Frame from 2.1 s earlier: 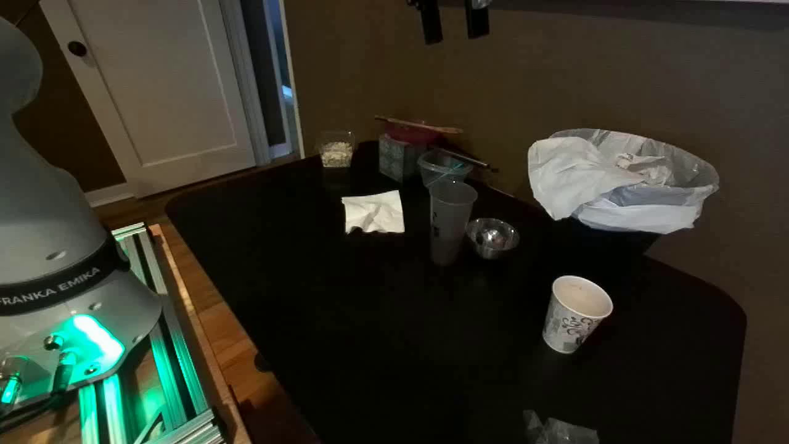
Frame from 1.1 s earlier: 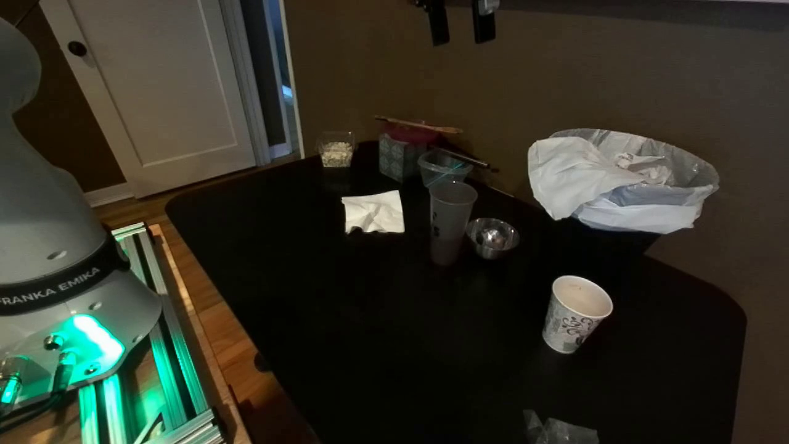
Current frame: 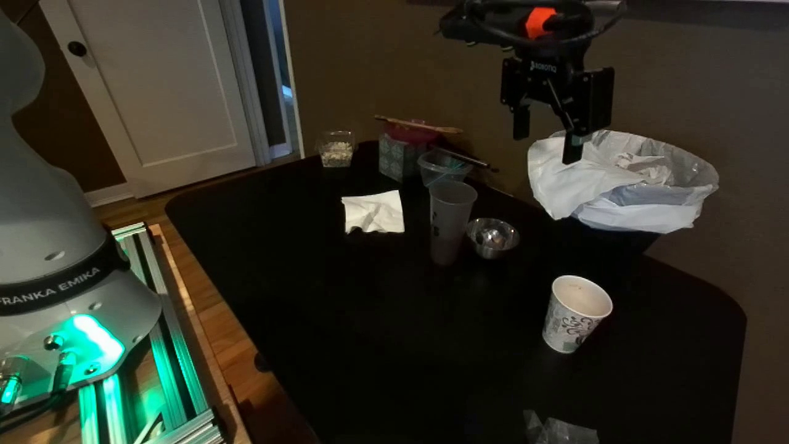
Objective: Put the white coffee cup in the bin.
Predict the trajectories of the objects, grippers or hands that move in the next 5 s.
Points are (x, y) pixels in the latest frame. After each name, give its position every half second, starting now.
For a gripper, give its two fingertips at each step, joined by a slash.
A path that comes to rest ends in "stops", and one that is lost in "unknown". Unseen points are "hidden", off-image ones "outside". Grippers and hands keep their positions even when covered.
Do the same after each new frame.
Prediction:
white paper coffee cup: (576, 313) (576, 313) (576, 313) (576, 313) (576, 313) (576, 313) (575, 313) (589, 302) (659, 245) (729, 188) (713, 130)
gripper: (570, 161)/(522, 141) (574, 198)/(531, 172) (589, 213)/(547, 187) (588, 229)/(548, 200) (579, 299)/(550, 257) (580, 325)/(560, 280) (595, 346)/(584, 311) (586, 328)/(585, 322) (598, 321)/(598, 319) (735, 223)/(734, 221) outside

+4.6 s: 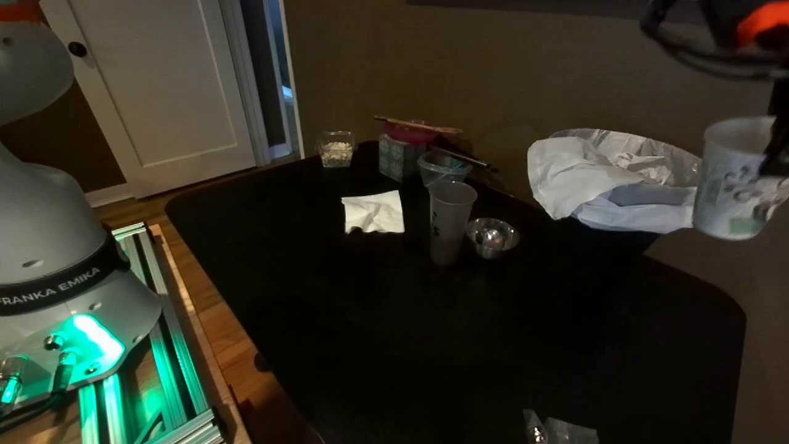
white paper coffee cup: (743, 176) (705, 118) (667, 60) (627, 37) (587, 86) (581, 108) (591, 113) (580, 130) (577, 144) (585, 156) (591, 149)
gripper: (773, 175)/(772, 173) outside outside (628, 20)/(626, 19) (594, 80)/(592, 79) (601, 101)/(600, 100) (612, 107)/(611, 106) (600, 126)/(598, 125) (594, 147)/(592, 146) (602, 168)/(600, 167) (607, 163)/(600, 161)

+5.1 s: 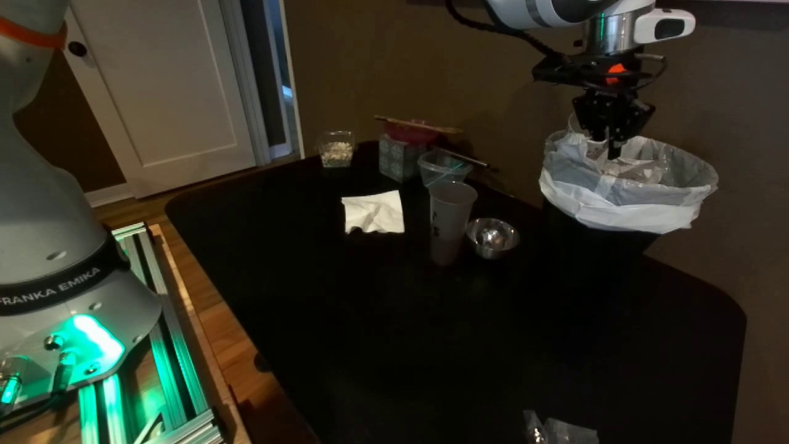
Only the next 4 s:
gripper: (614, 158)/(600, 154) (676, 125)/(629, 120) (676, 88)/(620, 86) (620, 78)/(567, 76) (612, 88)/(556, 86) (607, 88)/(550, 87) (555, 87)/(509, 92) (497, 80)/(459, 87) (495, 78)/(456, 86)

